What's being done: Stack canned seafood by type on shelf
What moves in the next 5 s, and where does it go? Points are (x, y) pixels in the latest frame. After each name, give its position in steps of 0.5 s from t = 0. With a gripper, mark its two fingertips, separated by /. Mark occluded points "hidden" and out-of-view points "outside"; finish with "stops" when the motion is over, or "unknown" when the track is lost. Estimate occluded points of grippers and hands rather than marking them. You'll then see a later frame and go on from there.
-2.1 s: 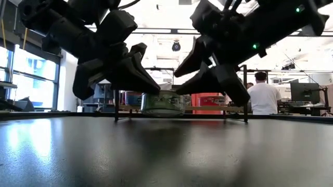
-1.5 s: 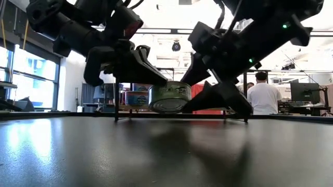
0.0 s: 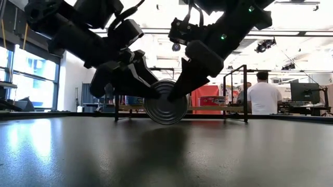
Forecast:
green tuna can: (166, 102) (159, 83) (152, 65) (149, 54) (152, 55) (171, 64) (176, 73) (178, 81) (179, 89) (179, 91) (179, 91)
left gripper: (159, 97)/(163, 87) (150, 79)/(153, 73) (141, 62)/(143, 59) (137, 51)/(139, 50) (141, 51)/(142, 50) (145, 65)/(145, 60) (144, 69)/(144, 63) (142, 70)/(141, 63) stops
right gripper: (169, 99)/(171, 93) (167, 76)/(167, 71) (165, 54)/(163, 49) (162, 39)/(160, 35) (158, 36)/(160, 34) (171, 51)/(172, 47) (176, 67)/(176, 60) (180, 82)/(177, 74) (178, 93)/(174, 86) (175, 81)/(173, 79) (215, 60)/(212, 58)

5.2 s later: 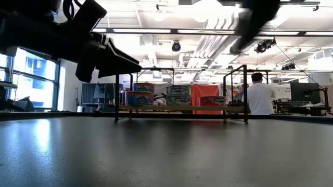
red tuna can: hidden hidden hidden hidden (153, 117) (143, 116) (143, 116) (158, 116) (162, 117) (164, 117) (165, 117)
left gripper: (141, 70)/(139, 63) (142, 69)/(141, 62) (143, 68)/(143, 62) (144, 68)/(145, 62) (144, 71)/(147, 66) (132, 110)/(141, 103) (129, 99)/(134, 96) (151, 86)/(154, 83) (161, 118)/(156, 112) (159, 113)/(159, 107) (157, 109)/(162, 103)
right gripper: (235, 51)/(232, 49) outside outside outside (187, 79)/(185, 76) (203, 96)/(200, 92) (202, 82)/(199, 77) (201, 85)/(198, 79) (197, 79)/(195, 74) (195, 82)/(193, 78) (193, 86)/(190, 82)

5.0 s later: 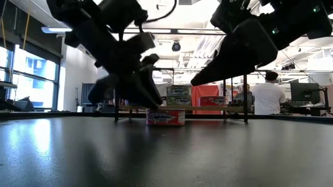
red tuna can: (165, 117) (173, 117) (181, 109) (193, 88) (205, 68) (210, 60) (204, 71) (207, 86) (209, 92) (210, 94) (210, 95)
left gripper: (157, 109)/(162, 103) (166, 114)/(170, 109) (174, 97)/(178, 92) (169, 93)/(172, 89) (163, 89)/(166, 85) (159, 84)/(162, 80) (158, 79)/(160, 75) (158, 79)/(160, 75) (153, 77)/(156, 73) (146, 74)/(149, 70) (140, 71)/(144, 68)
right gripper: (193, 86)/(190, 82) (193, 86)/(189, 77) (197, 97)/(189, 82) (203, 79)/(199, 67) (210, 62)/(209, 52) (209, 57)/(210, 50) (201, 71)/(200, 66) (202, 88)/(201, 82) (198, 89)/(196, 82) (191, 78)/(188, 73) (183, 72)/(181, 66)

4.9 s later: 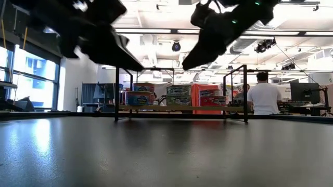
blue Wild Planet can: hidden hidden hidden hidden hidden (113, 113) (111, 108) (100, 104) (97, 104) (91, 95) (68, 104)
left gripper: (140, 71)/(144, 68) outside outside outside outside (106, 98)/(116, 96) (102, 92)/(107, 88) (88, 87)/(92, 83) (88, 86)/(91, 82) (90, 72)/(93, 68) (98, 68)/(100, 64)
right gripper: (185, 70)/(182, 65) (178, 77)/(176, 69) (174, 75)/(172, 67) (174, 75)/(171, 66) (174, 77)/(171, 68) (171, 73)/(168, 65) (162, 58)/(159, 52) (150, 70)/(147, 64) (123, 101)/(119, 79) (103, 109)/(106, 85) (104, 105)/(107, 95)

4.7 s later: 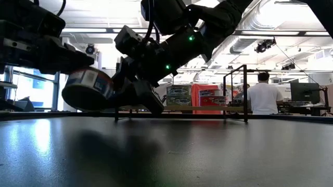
blue Wild Planet can: (87, 89) (55, 114) (68, 114) (80, 114) (93, 114) (108, 115) (124, 115) (118, 110) (104, 104) (101, 108) (101, 114)
left gripper: (92, 64)/(94, 60) (102, 70)/(104, 66) (95, 83)/(97, 80) (88, 96)/(91, 94) (89, 104)/(92, 102) (102, 105)/(106, 102) (115, 106)/(119, 102) (105, 95)/(109, 90) (94, 85)/(98, 80) (93, 90)/(104, 82) (94, 94)/(117, 80)
right gripper: (97, 106)/(106, 85) (109, 104)/(108, 101) (128, 100)/(127, 97) (147, 96)/(145, 93) (161, 89)/(159, 86) (168, 77)/(165, 74) (174, 66)/(172, 62) (181, 68)/(179, 64) (144, 89)/(145, 79) (128, 105)/(129, 96) (135, 109)/(133, 106)

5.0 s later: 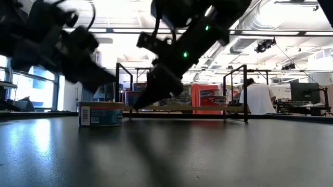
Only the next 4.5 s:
blue Wild Planet can: (101, 114) (103, 114) (111, 110) (117, 114) (120, 112) (123, 114) (124, 114) (137, 115) (135, 112) (132, 107)
left gripper: (94, 94)/(117, 80) (88, 97)/(91, 94) (92, 110)/(95, 107) (84, 100)/(88, 97) (96, 109)/(99, 105) (99, 102)/(105, 97) (104, 113)/(113, 102) (126, 109)/(130, 102) (129, 101)/(132, 97) (125, 93)/(128, 89)
right gripper: (135, 109)/(133, 106) (132, 111)/(130, 109) (132, 115)/(130, 112) (151, 117)/(148, 114) (144, 121)/(141, 118) (158, 124)/(156, 121) (170, 126)/(167, 123) (174, 101)/(171, 96) (167, 90)/(164, 80) (152, 102)/(149, 82)

